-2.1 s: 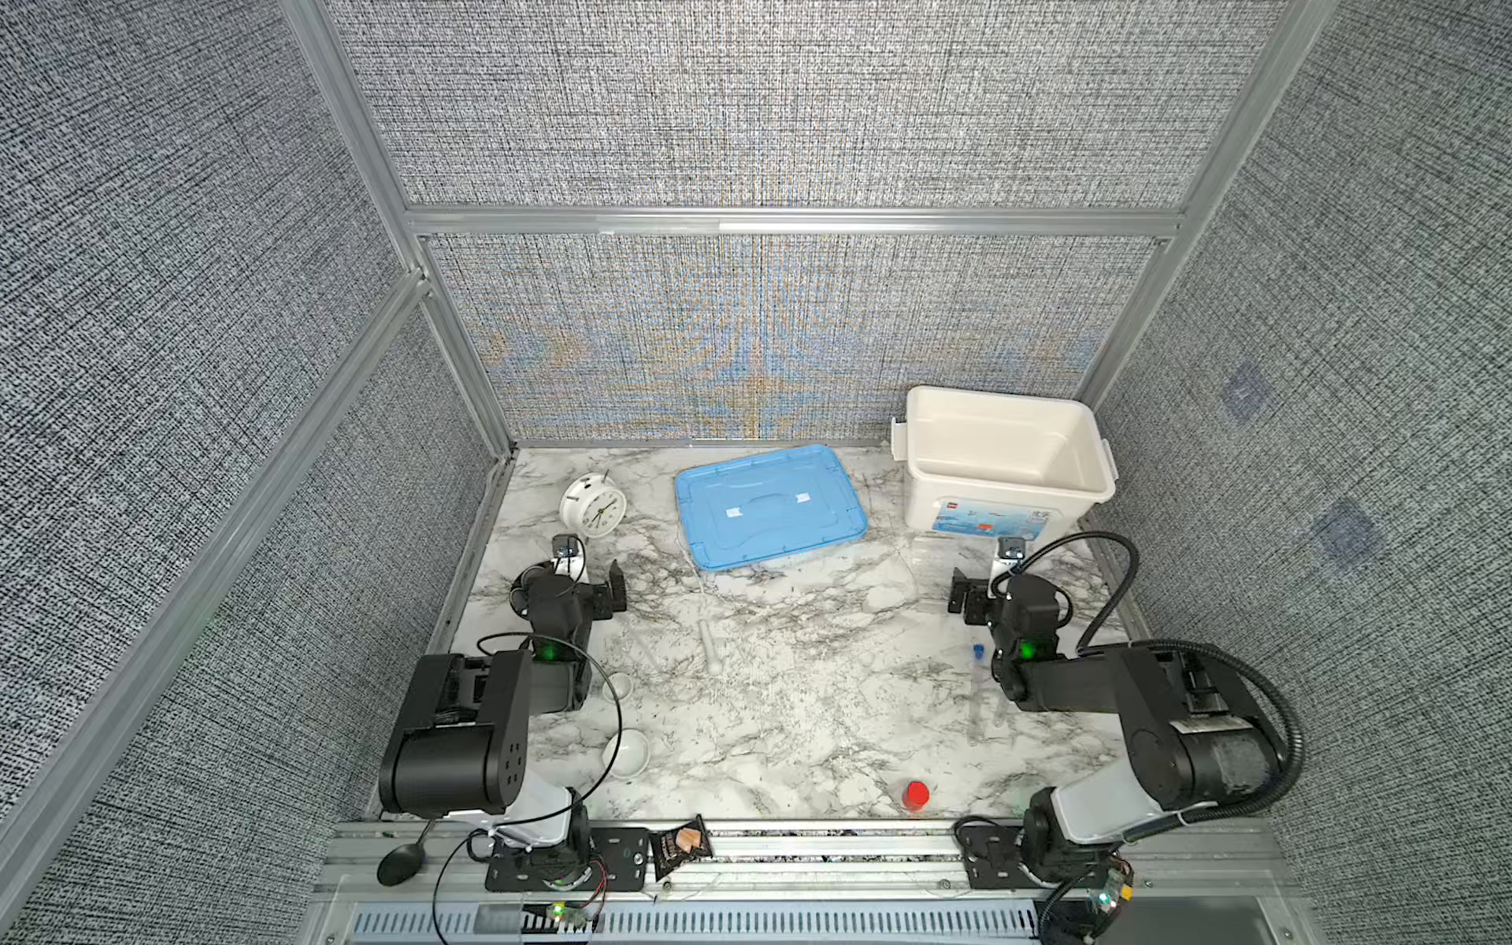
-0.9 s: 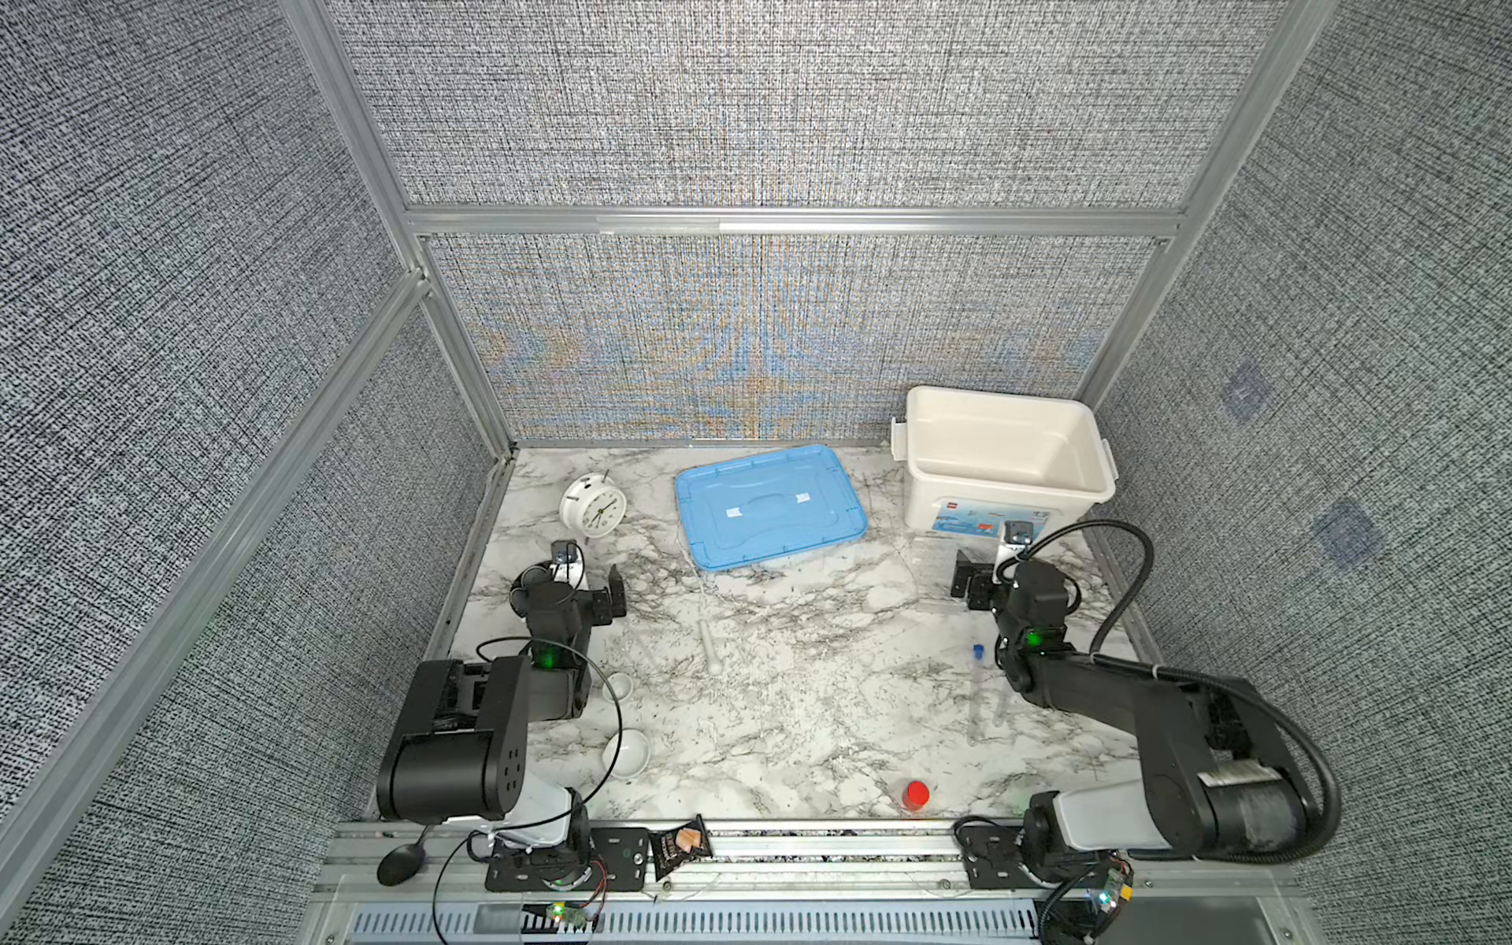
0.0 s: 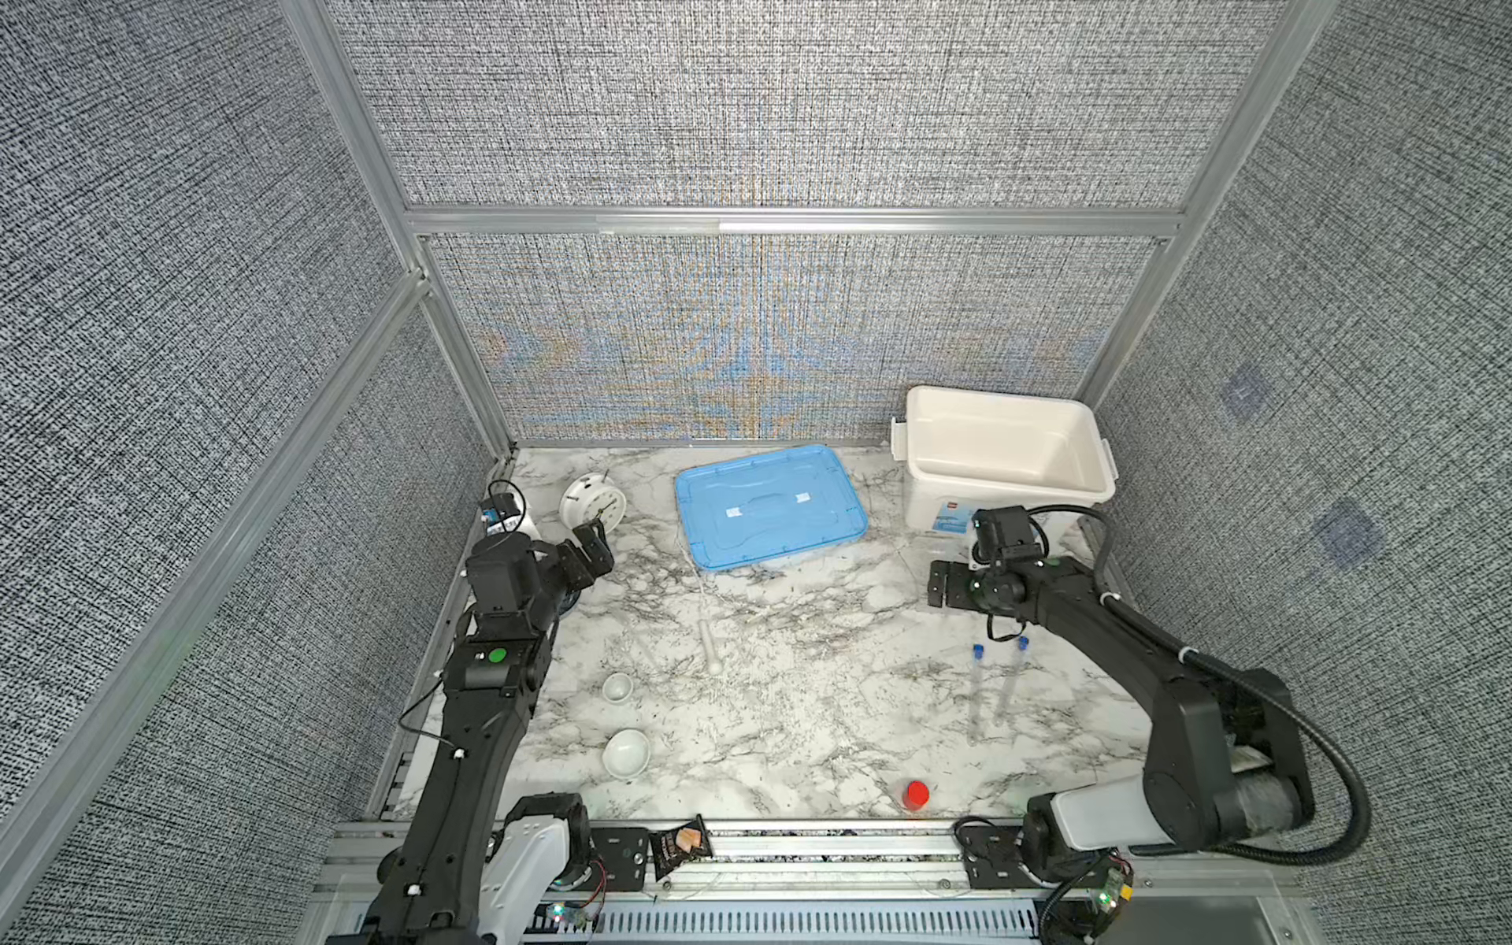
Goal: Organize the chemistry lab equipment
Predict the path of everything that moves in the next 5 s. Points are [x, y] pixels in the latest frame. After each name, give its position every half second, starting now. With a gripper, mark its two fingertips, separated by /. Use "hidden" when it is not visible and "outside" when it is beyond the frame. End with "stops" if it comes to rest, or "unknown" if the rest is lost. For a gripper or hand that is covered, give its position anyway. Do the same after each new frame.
robot's left gripper: [541, 548]/[598, 523] [590, 551]/[649, 538] [603, 567]/[663, 562] [601, 573]/[662, 567] [590, 578]/[651, 569] [585, 591]/[647, 580] [589, 593]/[651, 584] [577, 590]/[642, 582] [584, 590]/[647, 580] stops
robot's right gripper: [931, 587]/[988, 595] [918, 590]/[974, 595] [916, 593]/[972, 597] [918, 606]/[969, 608] [923, 614]/[967, 615] [876, 650]/[917, 632] [834, 757]/[869, 723] [834, 755]/[883, 717] [938, 655]/[999, 670] [964, 642]/[1005, 652] [966, 652]/[996, 660]

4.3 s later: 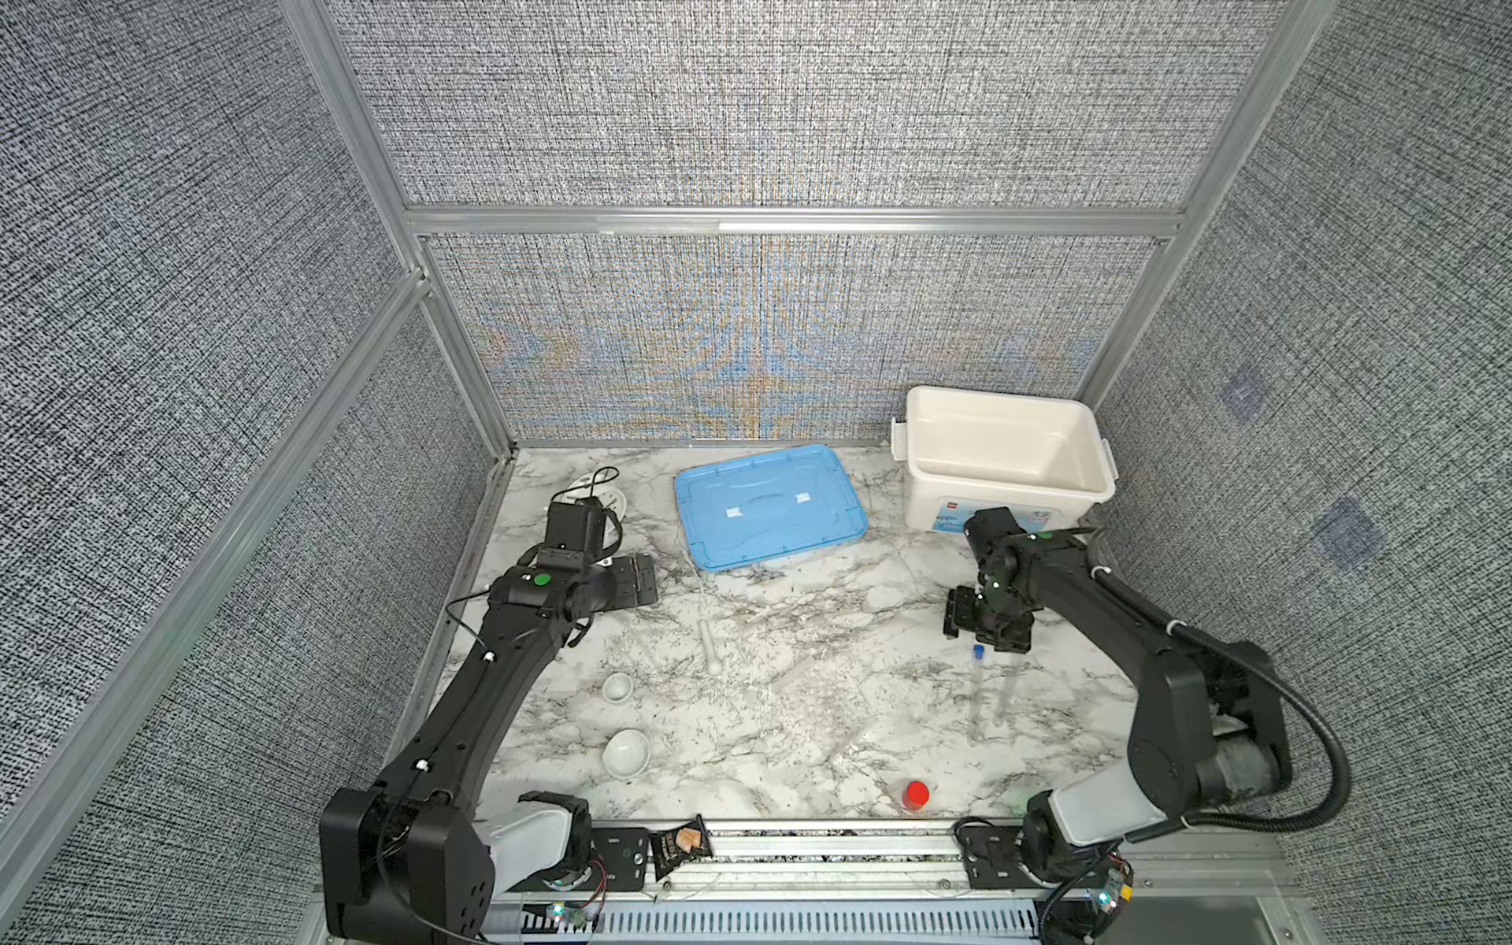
blue-capped test tube: [976, 680] [976, 680] [976, 680] [976, 680] [955, 660] [926, 644] [891, 634] [857, 629] [841, 644] [812, 664] [804, 669]
robot's right gripper: [952, 636]/[996, 647] [966, 647]/[999, 656] [965, 652]/[989, 658] [970, 654]/[982, 657] [956, 644]/[968, 646] [906, 611]/[917, 610] [871, 608]/[880, 605] [837, 604]/[844, 600] [832, 620]/[840, 617] [797, 644]/[804, 639] [791, 649]/[798, 644]

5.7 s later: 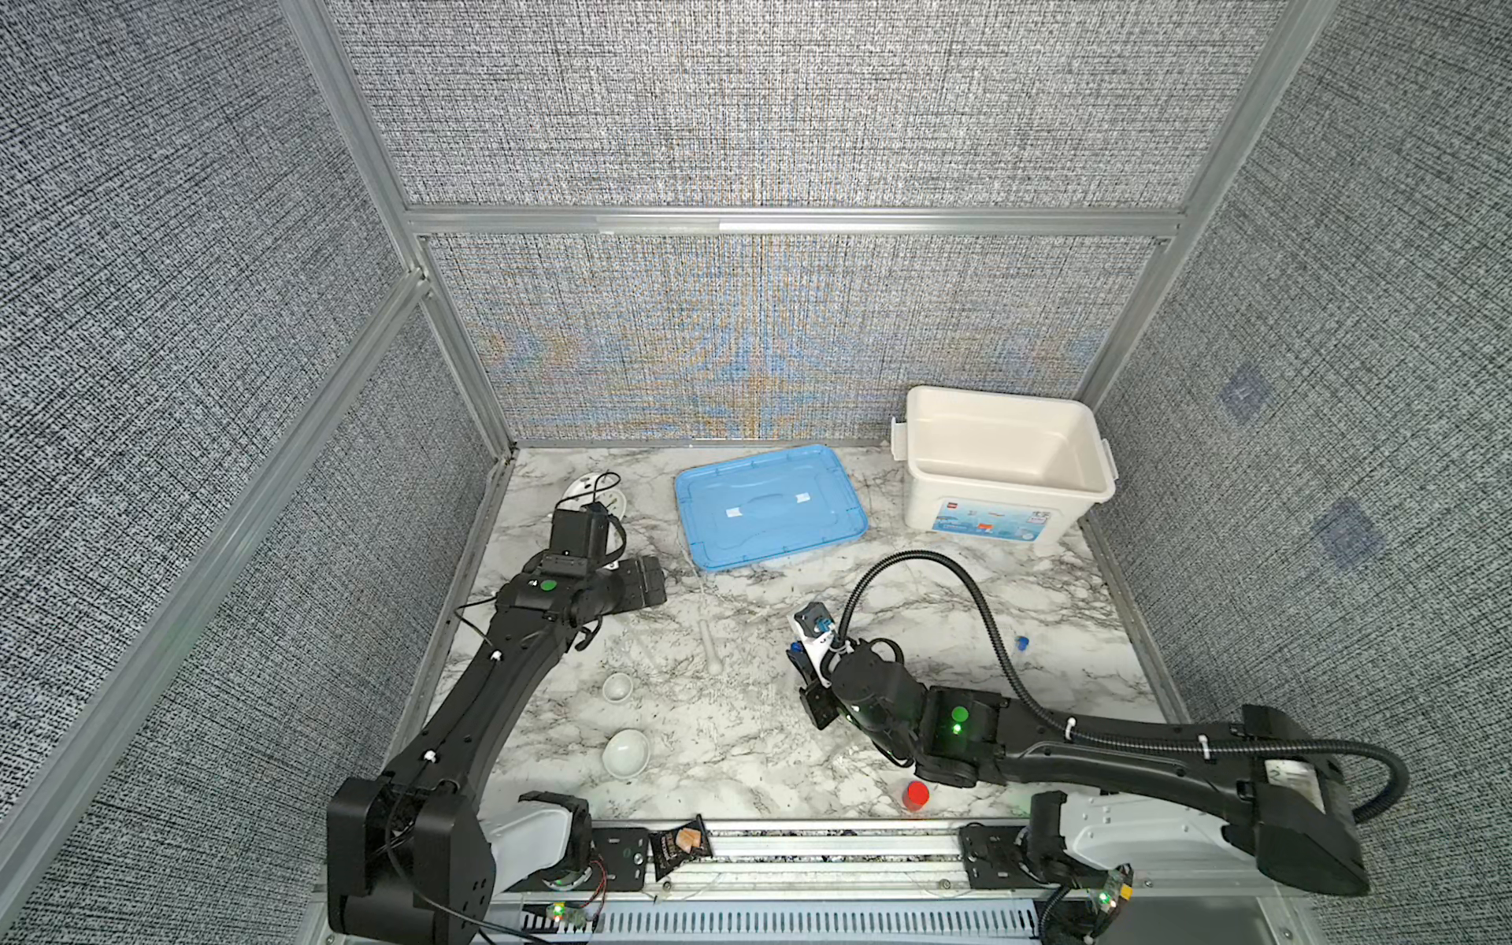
blue-capped test tube: [1013, 673] [1013, 673] [1013, 673] [1013, 673] [1013, 673] [1013, 673] [1013, 673] [1013, 673] [1013, 664] [995, 635] [928, 615]
robot's right gripper: [791, 652]/[797, 647] [787, 658]/[794, 652] [792, 658]/[804, 649] [805, 617]/[834, 600] [981, 584]/[1028, 602] [1009, 639]/[1046, 654] [1014, 642]/[1035, 652] [1016, 641]/[1030, 647] [1017, 639]/[1025, 642] [989, 596]/[997, 598] [920, 583]/[927, 580]

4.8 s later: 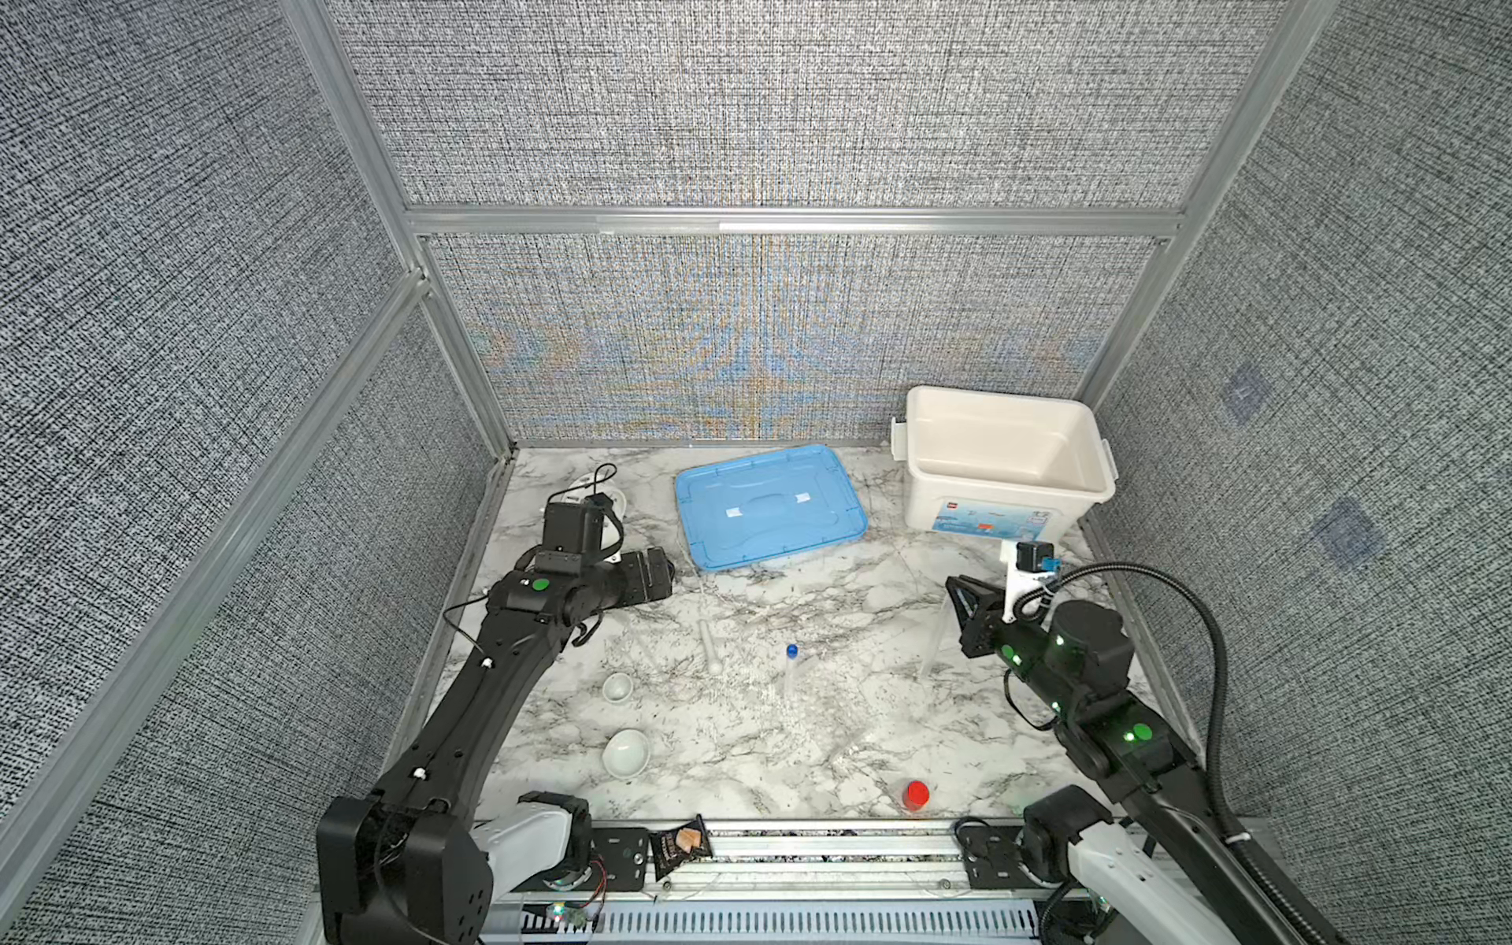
blue-capped test tube: [959, 614] [875, 619] [834, 630] [820, 635] [815, 636] stops
robot's right gripper: [947, 581]/[955, 580] [858, 593]/[865, 589] [820, 600]/[827, 596] [815, 609]/[823, 605] [808, 610]/[815, 605] [805, 618]/[813, 613] [806, 626]/[816, 620] [809, 624]/[827, 614] [820, 616]/[860, 597] [841, 649]/[887, 636] [815, 591]/[832, 594]

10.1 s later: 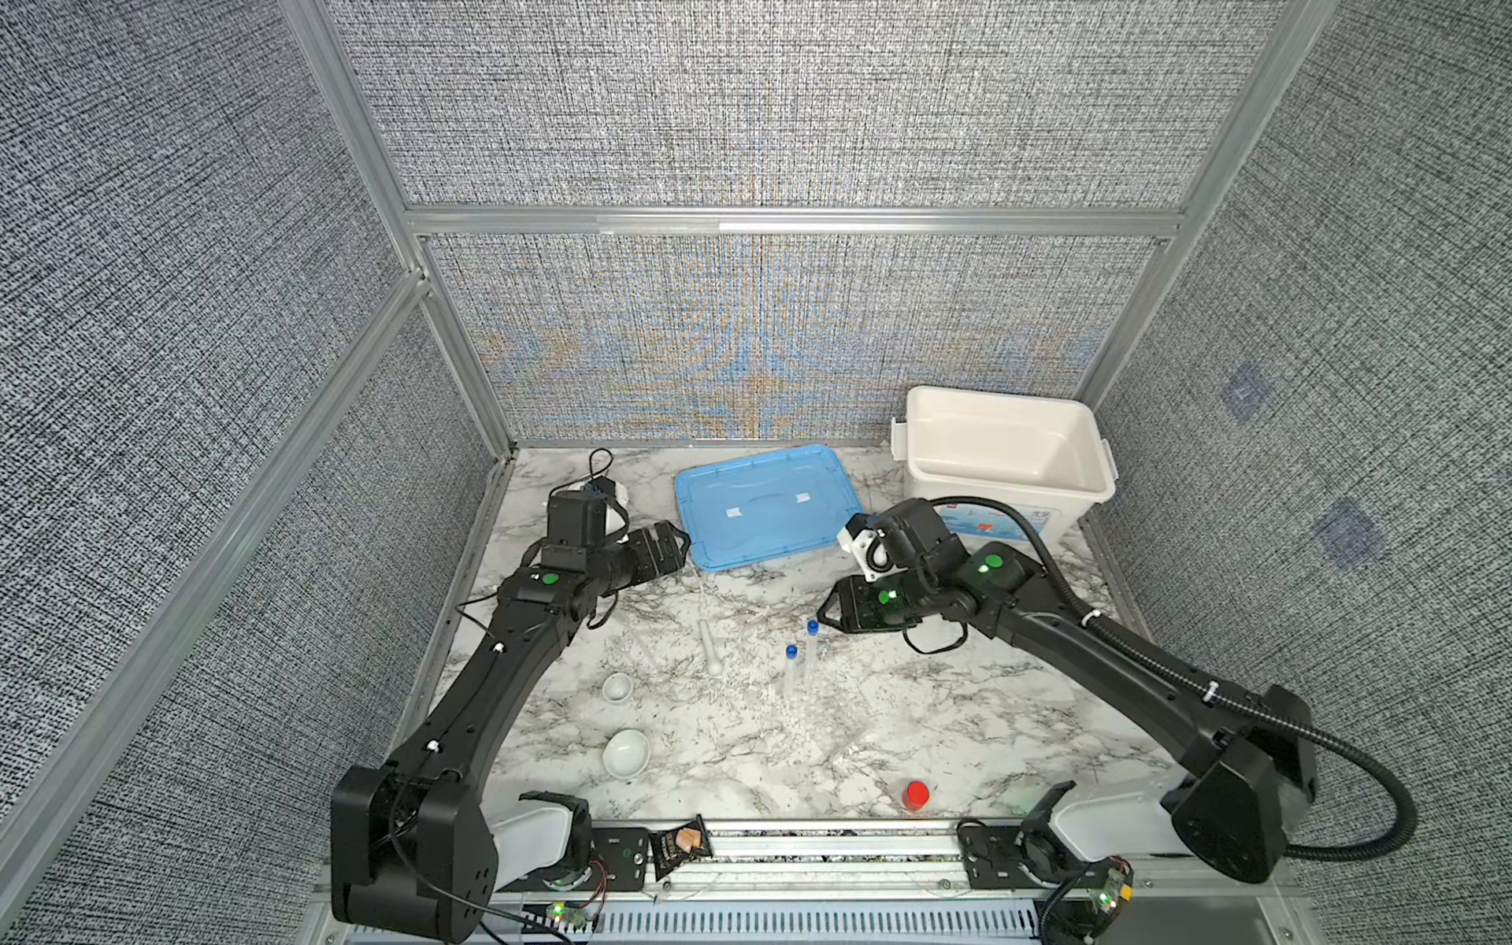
robot's right gripper: [819, 617]/[841, 617] [812, 646]/[847, 633] [803, 653]/[847, 632] [796, 622]/[812, 613] [793, 648]/[806, 641] stops

